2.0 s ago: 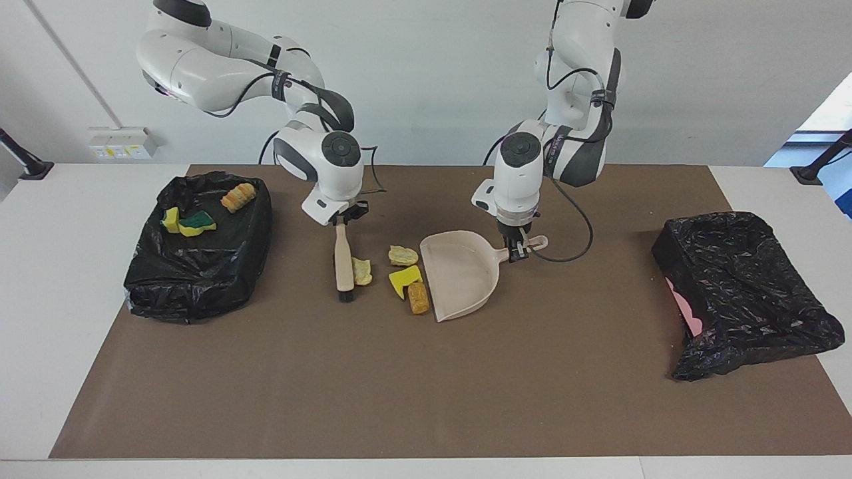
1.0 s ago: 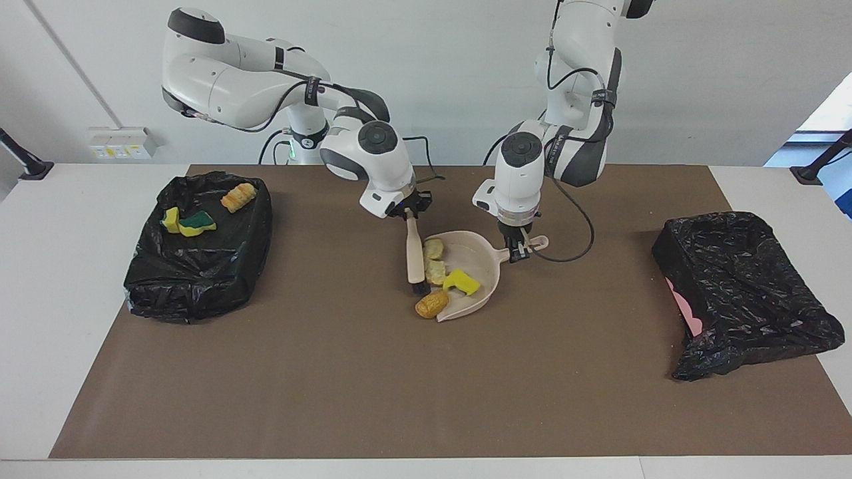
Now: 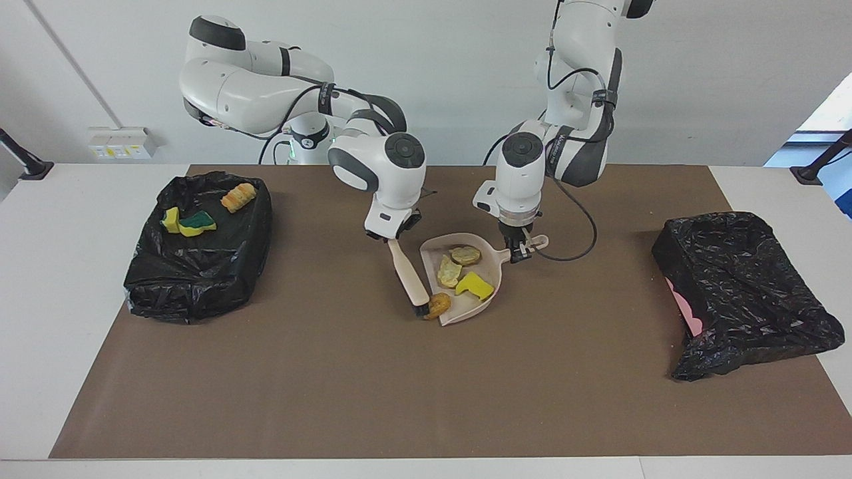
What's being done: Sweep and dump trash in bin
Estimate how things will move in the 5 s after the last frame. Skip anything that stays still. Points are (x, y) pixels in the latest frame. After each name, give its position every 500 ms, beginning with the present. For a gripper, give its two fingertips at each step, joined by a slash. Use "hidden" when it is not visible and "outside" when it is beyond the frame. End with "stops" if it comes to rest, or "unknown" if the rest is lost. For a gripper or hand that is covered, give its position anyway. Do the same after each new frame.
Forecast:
beige hand brush: (407, 274) (399, 271) (398, 269) (417, 262) (403, 235) (379, 208) (383, 203) (380, 206) (379, 206) (385, 211) (383, 217)
beige dustpan: (465, 274) (465, 275) (465, 275) (468, 276) (471, 277) (479, 286) (493, 292) (557, 289) (648, 264) (736, 239) (773, 226)
yellow sponge piece: (474, 285) (475, 285) (477, 285) (481, 283) (484, 283) (494, 289) (509, 296) (574, 293) (667, 268) (758, 241) (796, 228)
orange-brown bread piece: (435, 306) (443, 299) (449, 295) (455, 295) (461, 296) (472, 303) (487, 312) (550, 309) (644, 284) (742, 258) (779, 246)
pale oval food scrap: (465, 254) (465, 255) (465, 255) (467, 255) (467, 255) (475, 261) (488, 267) (547, 262) (630, 235) (708, 212) (742, 201)
pale jagged food scrap: (449, 271) (449, 271) (450, 271) (451, 271) (452, 271) (461, 278) (475, 285) (534, 282) (622, 255) (712, 232) (746, 222)
robot's left gripper: (510, 251)/(515, 260) (510, 251)/(515, 260) (511, 251)/(515, 261) (513, 252)/(518, 262) (514, 252)/(519, 262) (526, 258)/(531, 267) (551, 266)/(557, 276) (610, 260)/(618, 270) (702, 228)/(712, 239) (784, 194)/(798, 204) (826, 178)/(841, 187)
robot's right gripper: (395, 232)/(404, 229) (399, 209)/(408, 207) (372, 238)/(381, 235) (410, 223)/(420, 220) (391, 202)/(401, 200) (379, 170)/(390, 171) (384, 166)/(394, 168) (382, 168)/(392, 169) (380, 170)/(390, 171) (384, 173)/(394, 174) (383, 181)/(393, 182)

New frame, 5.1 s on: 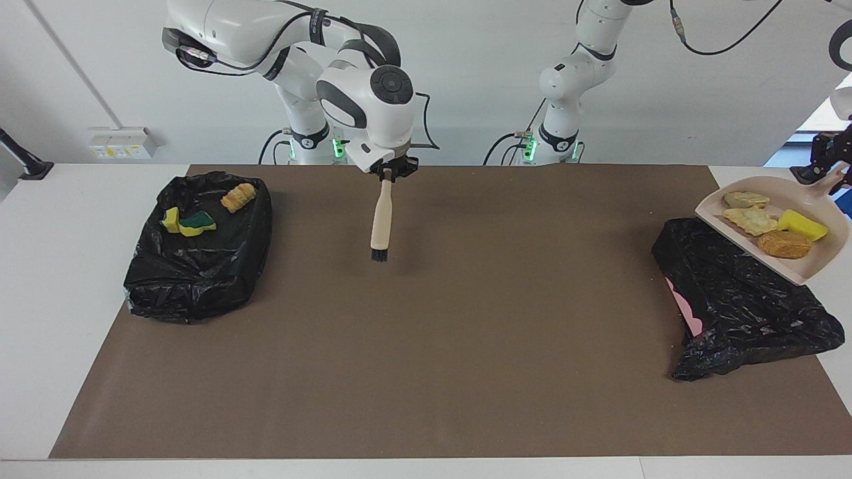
beige hand brush: (382, 218) (381, 227) (383, 231) (384, 234) (383, 235) (385, 240) (421, 220) (426, 213) stops
beige dustpan: (779, 224) (797, 233) (812, 230) (815, 227) (807, 223) (763, 242) (654, 288) (620, 321) (604, 335) (531, 369) (479, 370)
yellow sponge piece: (801, 226) (822, 234) (779, 256) (760, 269) (765, 273) stops
orange-brown bread piece: (784, 245) (800, 254) (755, 291) (733, 308) stops
pale oval food scrap: (747, 200) (768, 209) (737, 230) (725, 239) (732, 237) stops
pale jagged food scrap: (751, 221) (766, 231) (733, 257) (716, 270) stops
robot's left gripper: (836, 179)/(851, 187) outside outside outside outside (754, 212)/(770, 221) (662, 231)/(677, 238) (618, 253)/(633, 257) (556, 292)/(571, 296) (504, 307)/(519, 310) (468, 307)/(482, 309)
robot's right gripper: (383, 183)/(393, 184) (385, 189)/(395, 190) (389, 190)/(399, 191) (384, 197)/(394, 197) (385, 200)/(395, 201) (397, 202)/(407, 203) (421, 182)/(430, 182) (419, 179)/(428, 179) (426, 175)/(435, 175) (424, 176)/(433, 176) (419, 177)/(434, 177)

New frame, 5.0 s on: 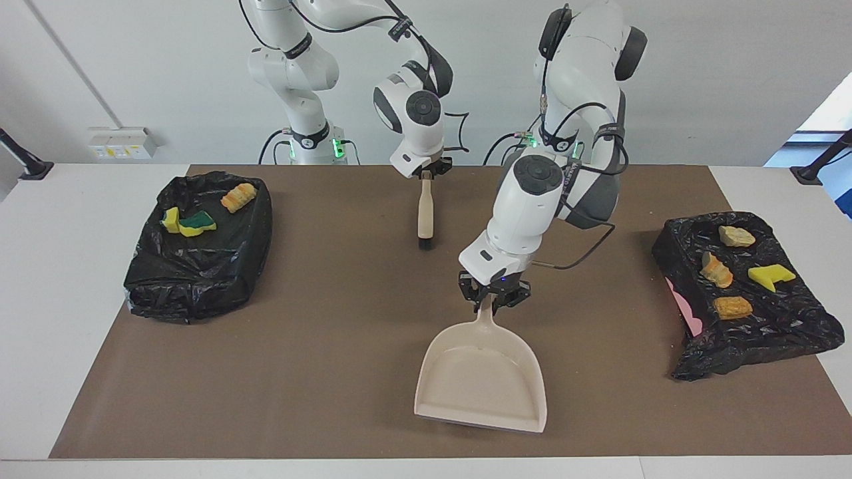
beige dustpan: (482, 371) (447, 362) (435, 350) stops
robot's left gripper: (471, 308)/(485, 310) (445, 304)/(458, 306) (437, 295)/(450, 297) (430, 287)/(458, 291) (494, 279)/(534, 279) (563, 243)/(607, 243) (615, 168)/(664, 167) (647, 145)/(698, 144) (647, 141)/(698, 140) (659, 140)/(709, 138) (661, 137)/(710, 135)
robot's right gripper: (420, 177)/(433, 177) (414, 178)/(445, 177) (393, 199)/(428, 200) (347, 220)/(387, 223) (281, 218)/(326, 224) (232, 181)/(279, 189) (191, 149)/(238, 157) (183, 145)/(231, 152) (170, 148)/(219, 153) (174, 147)/(223, 152) (166, 146)/(214, 152)

